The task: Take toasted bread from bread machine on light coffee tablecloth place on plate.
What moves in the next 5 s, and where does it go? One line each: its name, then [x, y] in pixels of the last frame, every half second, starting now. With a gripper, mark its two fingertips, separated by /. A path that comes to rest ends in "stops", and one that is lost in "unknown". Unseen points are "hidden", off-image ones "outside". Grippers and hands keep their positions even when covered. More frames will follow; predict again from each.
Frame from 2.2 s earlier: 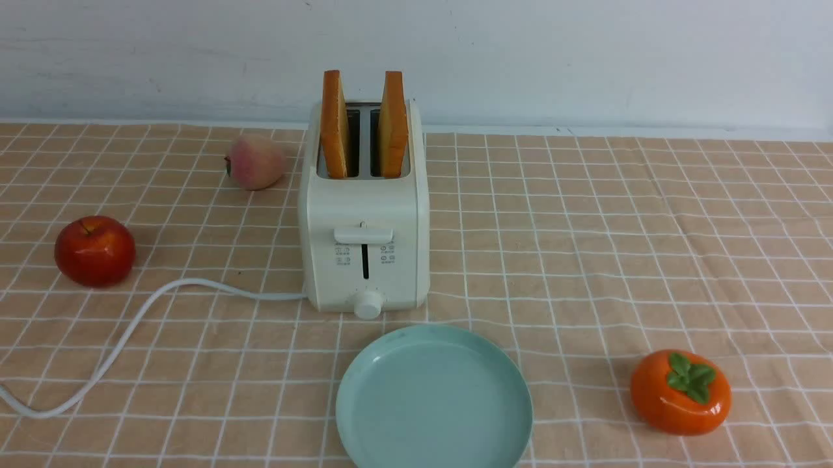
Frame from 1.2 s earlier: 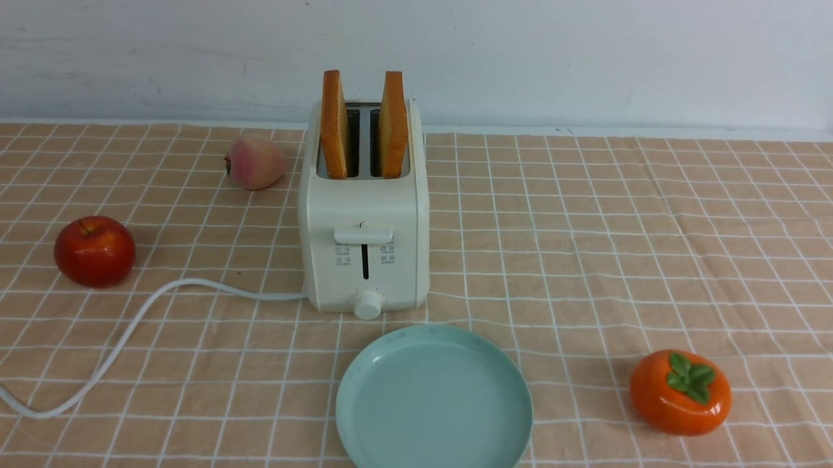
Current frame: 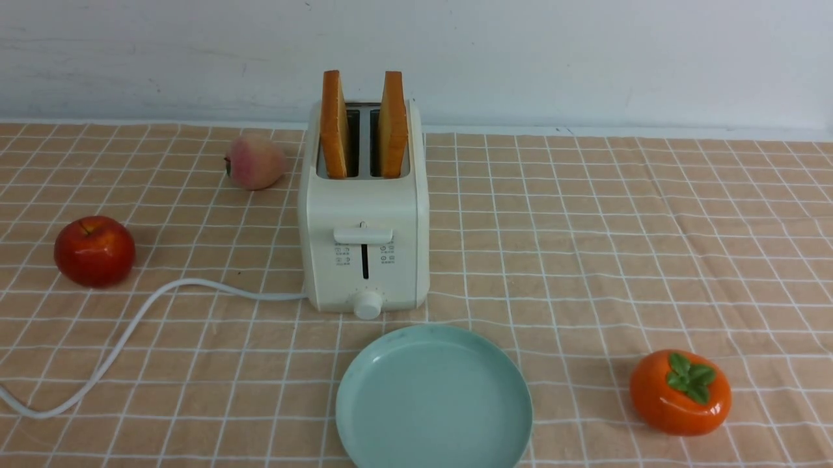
toasted bread slice: [393, 131] [393, 131] [393, 131] [393, 131] [393, 131] [393, 131] [393, 131] [395, 131] [394, 62] [401, 91] [417, 217]
robot's left gripper: outside outside outside outside outside [112, 246]/[144, 231] [95, 328]/[132, 318] [26, 311]/[67, 302] [25, 311]/[67, 302] [27, 302]/[69, 293] [29, 295]/[70, 285]
robot's right gripper: outside outside outside outside [806, 275]/outside [685, 225]/[716, 229] [437, 99]/[482, 105] [369, 126]/[416, 132] [390, 104]/[402, 106] outside [462, 328]/[475, 333]

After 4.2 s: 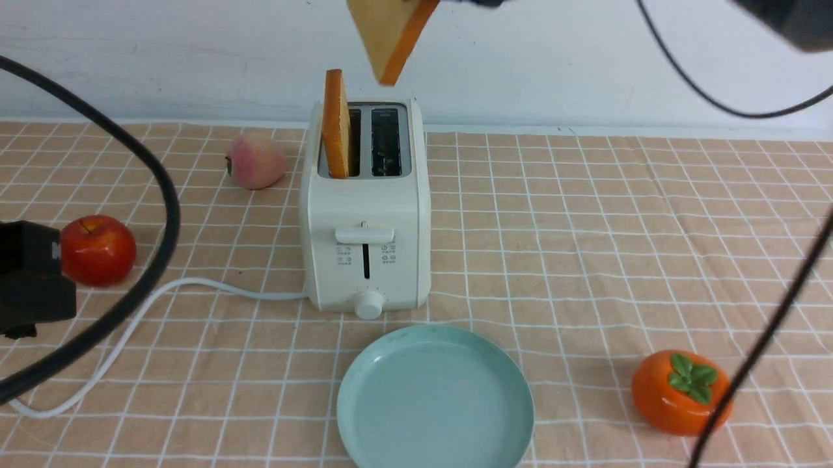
toasted bread slice: [392, 16] [408, 142] [424, 268] [440, 394] [439, 397] [438, 400] stops
toasted bread slice: [335, 131] [335, 131] [335, 131] [335, 131] [335, 131] [335, 131] [335, 131] [283, 42] [325, 145] [369, 248] [407, 338]
robot's left gripper: [25, 311]/[67, 302] [28, 300]/[69, 290] [29, 295]/[71, 285] [41, 297]/[82, 286] [189, 208]/[220, 195] [267, 69]/[299, 59] [315, 118]/[354, 113] [282, 20]/[296, 19] [236, 6]/[254, 3] [417, 326]/[428, 322] [413, 364]/[442, 348]
robot's right gripper: outside [526, 25]/[541, 27] [455, 374]/[466, 380] [446, 356]/[501, 345] [577, 259]/[616, 249] [577, 290]/[614, 278] [598, 297]/[636, 283] stops

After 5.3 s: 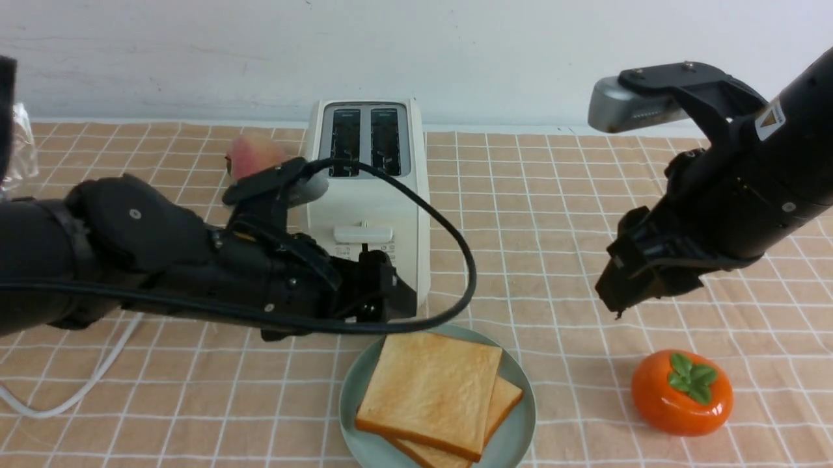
robot's left gripper: [354, 319]/[420, 308] [87, 346]/[126, 342] outside outside outside outside outside stops
robot's right gripper: [603, 300]/[639, 283] [741, 235]/[743, 235] outside outside [824, 466]/[826, 466] [823, 467]/[826, 467] outside outside outside outside outside

